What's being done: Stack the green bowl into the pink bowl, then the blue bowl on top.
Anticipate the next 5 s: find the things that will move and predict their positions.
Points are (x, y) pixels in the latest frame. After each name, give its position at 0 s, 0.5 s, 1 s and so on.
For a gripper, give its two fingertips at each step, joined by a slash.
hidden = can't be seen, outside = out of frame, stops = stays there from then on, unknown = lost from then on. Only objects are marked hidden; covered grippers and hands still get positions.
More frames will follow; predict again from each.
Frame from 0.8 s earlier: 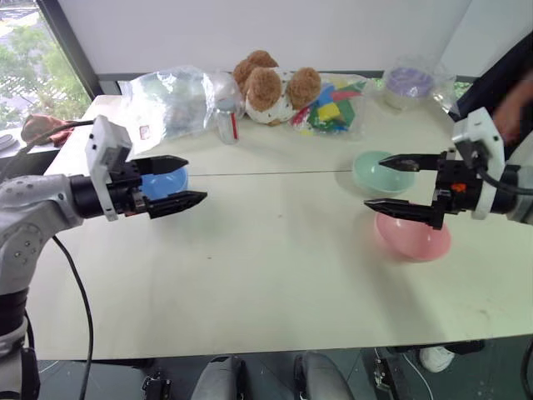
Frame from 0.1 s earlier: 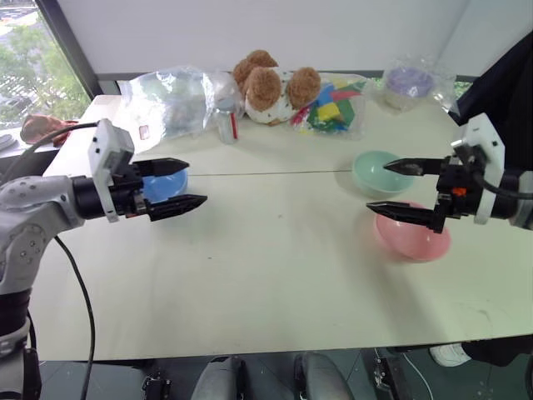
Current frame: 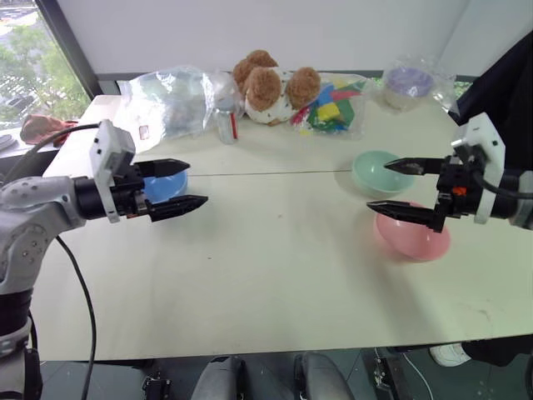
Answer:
pink bowl: (411, 232) (411, 232) (399, 229) (335, 215) (292, 214) (281, 217) stops
green bowl: (382, 174) (382, 174) (382, 174) (382, 174) (382, 174) (382, 174) (378, 173) (342, 178) (296, 184) (280, 210) (282, 214)
left gripper: (191, 166)/(208, 198) (194, 167)/(211, 200) (195, 166)/(212, 199) (191, 151)/(206, 186) (185, 150)/(200, 187) (182, 151)/(198, 188) (184, 148)/(201, 186) (184, 147)/(200, 184) (182, 146)/(199, 183) (179, 150)/(197, 187) (155, 166)/(173, 201)
right gripper: (383, 166)/(366, 204) (396, 210)/(377, 242) (390, 241)/(377, 263) (338, 231)/(327, 248) (295, 232)/(294, 248) (309, 183)/(310, 215) (354, 163)/(348, 196) (341, 182)/(333, 207) (307, 198)/(300, 218) (280, 209)/(288, 242) (290, 160)/(295, 205)

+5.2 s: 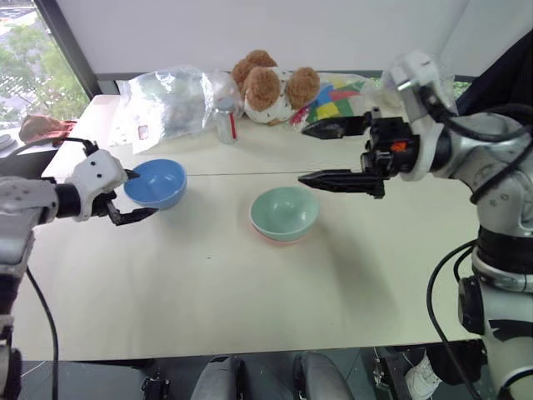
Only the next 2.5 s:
blue bowl: (155, 184) (161, 182) (190, 176) (226, 190) (262, 204) (283, 212)
left gripper: (141, 175)/(158, 209) (156, 188)/(171, 213) (188, 180)/(200, 194) (214, 158)/(220, 183) (239, 135)/(240, 172) (237, 127)/(237, 168)
right gripper: (301, 132)/(297, 178) (335, 127)/(324, 170) (363, 151)/(349, 193) (376, 161)/(360, 203) (389, 170)/(372, 212) (391, 177)/(374, 220)

